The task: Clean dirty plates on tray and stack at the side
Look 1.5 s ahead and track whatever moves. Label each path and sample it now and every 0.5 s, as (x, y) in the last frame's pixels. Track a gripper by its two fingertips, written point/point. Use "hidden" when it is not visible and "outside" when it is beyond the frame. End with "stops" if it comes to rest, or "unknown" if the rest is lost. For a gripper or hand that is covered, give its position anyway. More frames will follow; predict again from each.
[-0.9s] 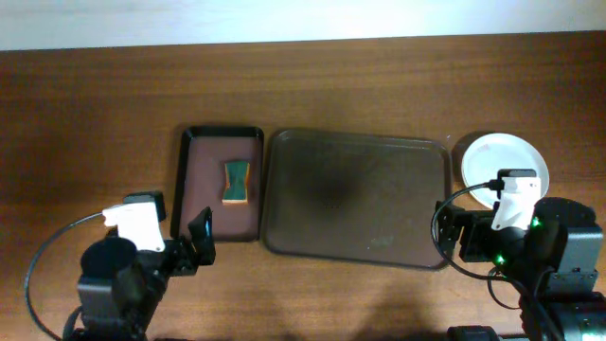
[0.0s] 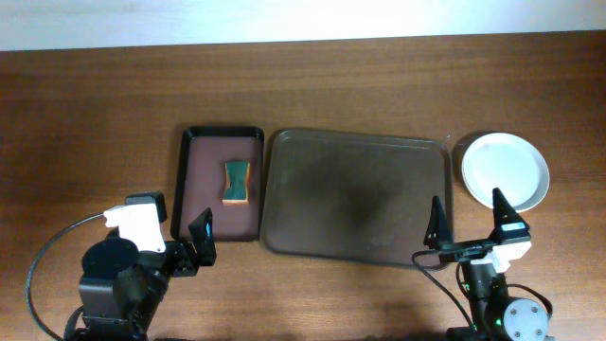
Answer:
robot's right gripper: (437, 197)/(492, 190) (423, 207)/(472, 203) stops

